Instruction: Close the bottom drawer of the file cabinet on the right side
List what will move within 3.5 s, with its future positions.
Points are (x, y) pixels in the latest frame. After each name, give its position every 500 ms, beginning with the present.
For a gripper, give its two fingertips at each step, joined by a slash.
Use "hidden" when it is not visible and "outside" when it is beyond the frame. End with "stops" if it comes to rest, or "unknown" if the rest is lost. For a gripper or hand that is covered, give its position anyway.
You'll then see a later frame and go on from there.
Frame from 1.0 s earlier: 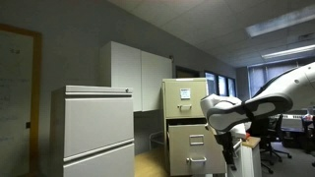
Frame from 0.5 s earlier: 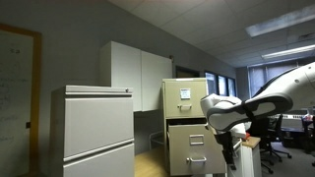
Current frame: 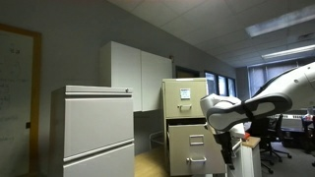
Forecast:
beige file cabinet drawer with metal handle: (196, 149) (196, 149) (196, 149) (196, 149) (196, 148) (193, 144) (189, 140) (188, 138)
gripper: (233, 157)/(233, 169) (217, 157)/(218, 165) (207, 164)/(207, 165) (193, 155)/(193, 156) (183, 143)/(183, 143) (177, 134)/(177, 134) (178, 128)/(178, 129) (182, 125)/(182, 126)

